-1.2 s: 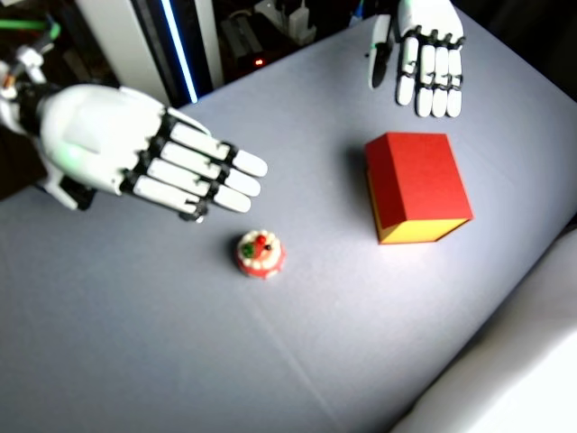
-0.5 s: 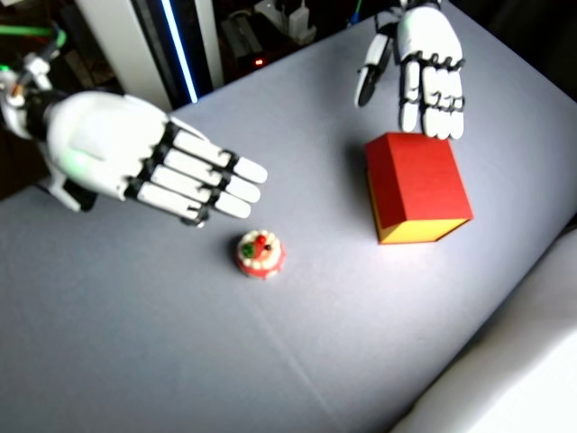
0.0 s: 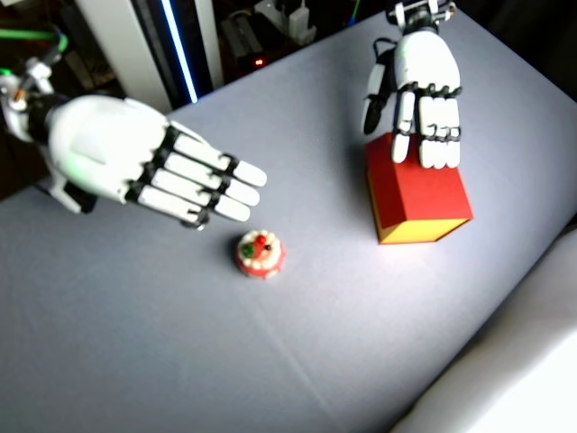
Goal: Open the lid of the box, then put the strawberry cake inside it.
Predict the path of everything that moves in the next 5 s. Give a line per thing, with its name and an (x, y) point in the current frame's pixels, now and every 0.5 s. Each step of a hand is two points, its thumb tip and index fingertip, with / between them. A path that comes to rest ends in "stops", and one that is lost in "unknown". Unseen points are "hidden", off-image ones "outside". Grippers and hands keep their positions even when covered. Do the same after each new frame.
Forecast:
red and yellow lidded box: (417, 188) (418, 187) (419, 186) (420, 185) (424, 180) (460, 176) (420, 192) stops
left robot hand: (210, 150)/(265, 180) (209, 151)/(264, 182) (209, 152)/(264, 183) (208, 152)/(263, 184) (208, 152)/(264, 184) (207, 154)/(264, 185) (221, 168)/(279, 194) (245, 190)/(304, 210) (250, 220)/(313, 239) (244, 234)/(298, 253) (251, 235)/(279, 245)
right robot hand: (367, 133)/(398, 161) (374, 131)/(411, 159) (381, 130)/(425, 157) (388, 129)/(438, 155) (430, 99)/(525, 124) (487, 114)/(575, 106) (459, 106)/(538, 105) (417, 88)/(474, 96) (404, 79)/(446, 86) (404, 76)/(446, 80) (406, 74)/(448, 78)

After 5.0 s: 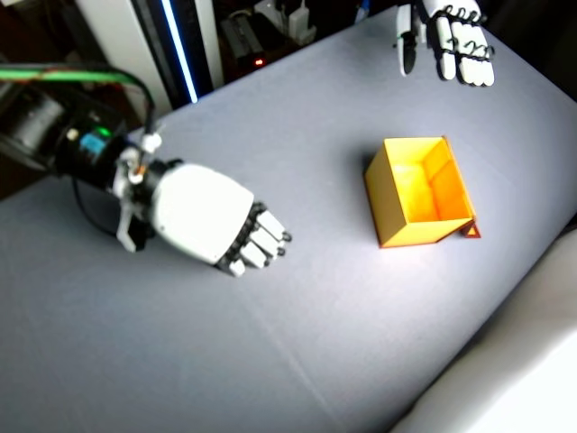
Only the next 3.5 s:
small strawberry cake: hidden hidden hidden (389, 194) (417, 185) (418, 193) (405, 185) (405, 185)
left robot hand: (251, 235)/(279, 245) (298, 207)/(328, 210) (346, 193)/(378, 197) (395, 180)/(427, 183) (421, 170)/(453, 175) (425, 175)/(475, 174) (428, 160)/(521, 146) (397, 135)/(481, 118)
right robot hand: (406, 74)/(448, 78) (406, 74)/(450, 79) (403, 78)/(445, 85) (399, 81)/(440, 90) (401, 83)/(441, 95) (400, 86)/(439, 98) (400, 88)/(440, 100) (402, 76)/(448, 83)

